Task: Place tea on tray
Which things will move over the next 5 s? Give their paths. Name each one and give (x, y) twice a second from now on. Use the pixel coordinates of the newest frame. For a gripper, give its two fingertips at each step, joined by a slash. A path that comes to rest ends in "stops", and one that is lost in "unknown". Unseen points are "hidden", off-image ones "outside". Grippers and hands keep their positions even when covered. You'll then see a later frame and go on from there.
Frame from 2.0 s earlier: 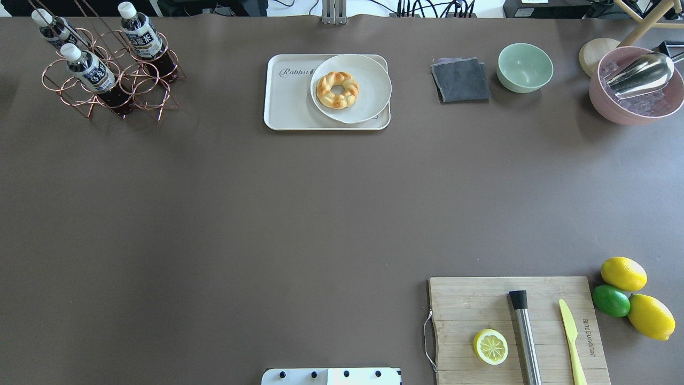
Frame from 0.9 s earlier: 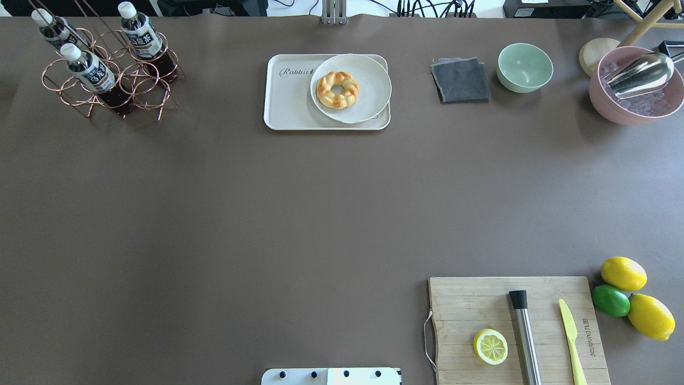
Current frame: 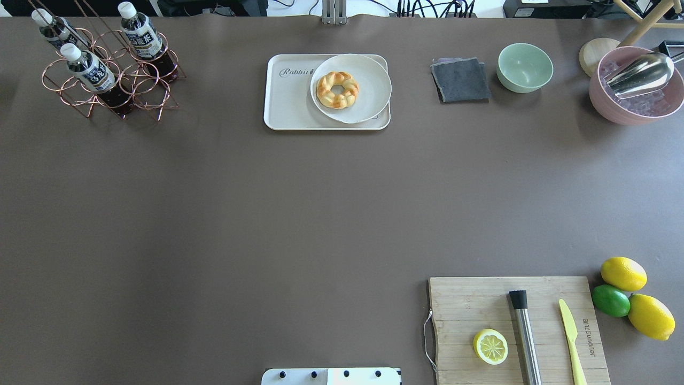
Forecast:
robot's left gripper: outside outside outside outside (27, 79)/(69, 91) (51, 59)/(91, 70) (63, 54)/(98, 64) (62, 57)/(93, 66) (59, 54)/(84, 61) (55, 50)/(80, 56) (66, 52)/(81, 56)

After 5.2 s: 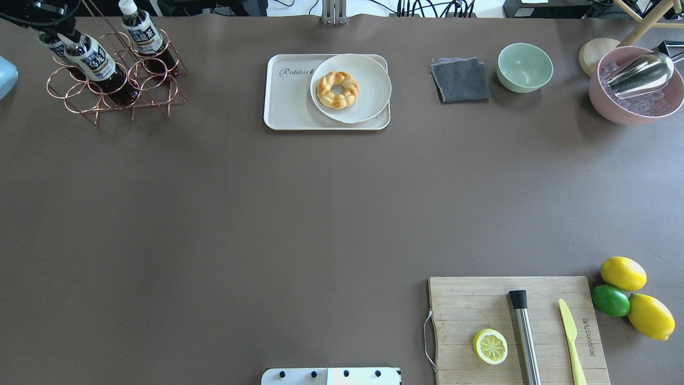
tea bottle with white cap: (102, 68) (140, 49) (179, 30) (242, 66) (295, 123) (302, 164) (308, 197) (314, 205) (317, 212) (320, 218) (322, 223)
robot's left gripper: (63, 40)/(79, 42) outside outside (226, 31)/(244, 31) (282, 107)/(299, 105) (288, 166)/(305, 164) (291, 181)/(309, 181) (300, 195)/(319, 195) (304, 202)/(322, 203) (305, 208)/(323, 209) (307, 212)/(327, 213)

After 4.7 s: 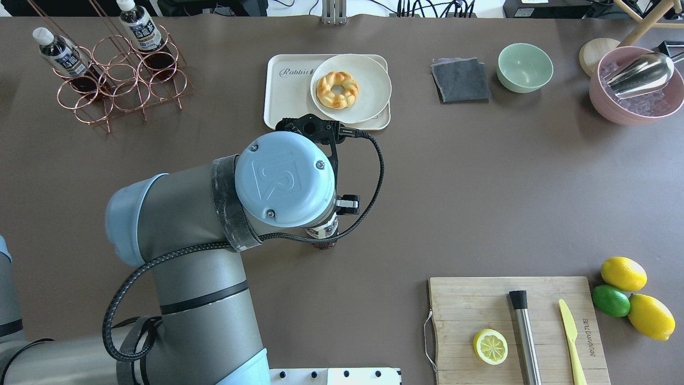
robot's left gripper: (307, 211)/(325, 212) (302, 211)/(332, 213) (284, 195)/(334, 201) (210, 164)/(260, 179) (132, 141)/(176, 162) (43, 123)/(79, 146) outside outside stops
robot's right gripper: outside outside outside outside (540, 147)/(585, 153) (421, 194)/(472, 203) (351, 229)/(407, 236) (307, 226)/(362, 233) (291, 208)/(342, 212) (295, 204)/(344, 205) (303, 211)/(337, 212)

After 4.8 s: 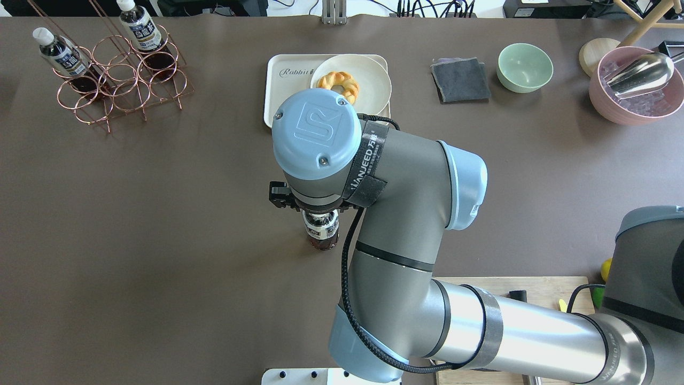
tea bottle with white cap: (322, 224) (321, 221) (321, 219) (303, 157) (284, 88) (279, 64) (284, 63) (287, 65) stops
robot's right gripper: (297, 209)/(341, 211) (306, 210)/(336, 211) (310, 209)/(329, 210) (297, 161)/(316, 162) (281, 86)/(300, 86) (267, 37)/(284, 38) (276, 39)/(292, 40) (280, 43)/(295, 45) (277, 46)/(294, 47) (265, 39)/(299, 41) (300, 23)/(346, 23)

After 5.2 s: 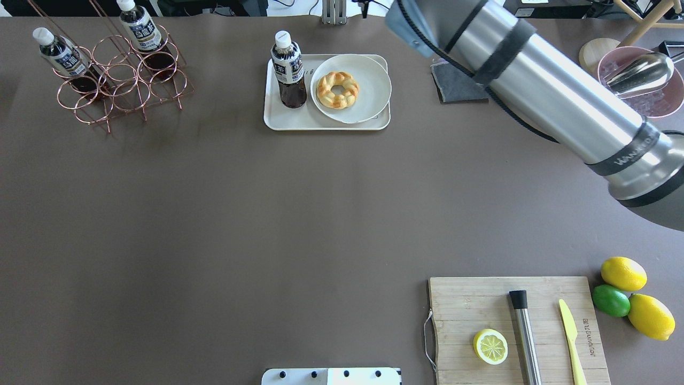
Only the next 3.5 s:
robot's right gripper: (361, 22)/(406, 21) (528, 21)/(569, 11) outside outside outside outside outside outside

